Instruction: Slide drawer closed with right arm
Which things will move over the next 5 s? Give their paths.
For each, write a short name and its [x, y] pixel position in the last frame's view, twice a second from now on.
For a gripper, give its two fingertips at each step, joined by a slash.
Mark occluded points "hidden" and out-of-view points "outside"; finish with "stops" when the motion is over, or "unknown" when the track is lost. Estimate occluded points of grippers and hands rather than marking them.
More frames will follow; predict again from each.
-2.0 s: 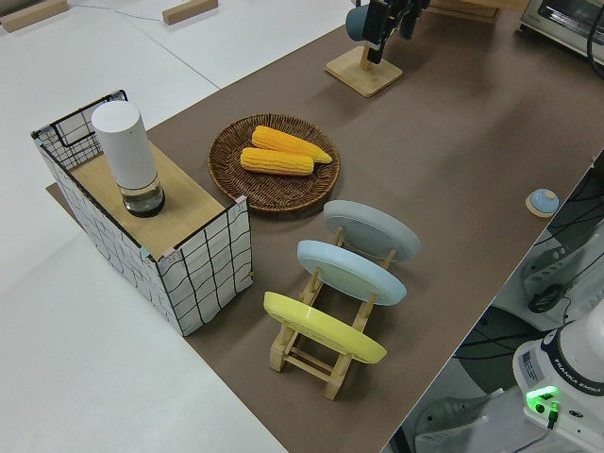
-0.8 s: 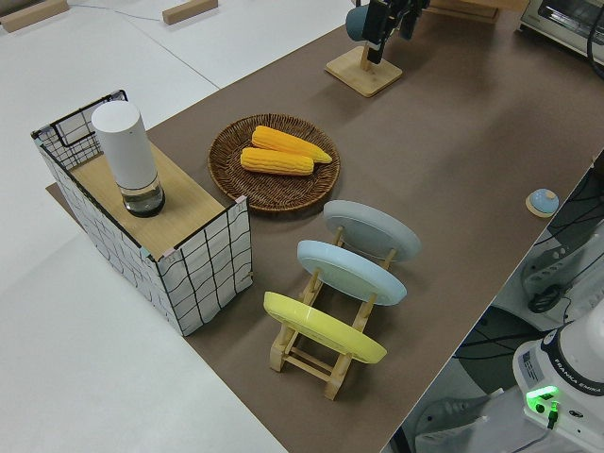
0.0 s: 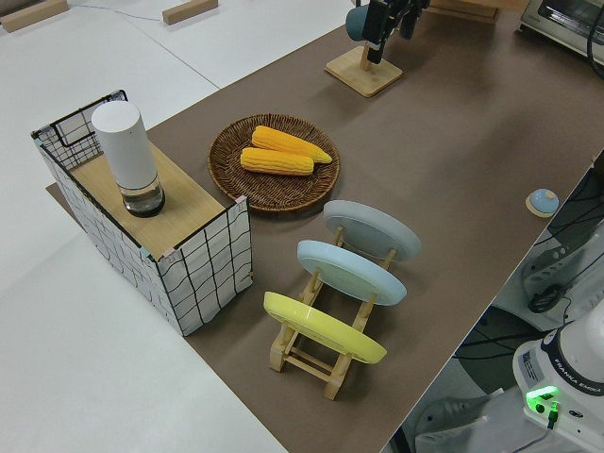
right gripper: outside outside outside outside [507, 9]/[512, 11] [497, 25]/[502, 27] [496, 20]/[501, 22] [495, 16]/[500, 17] [495, 11]/[499, 12] [495, 6]/[499, 7] [495, 2]/[499, 3]

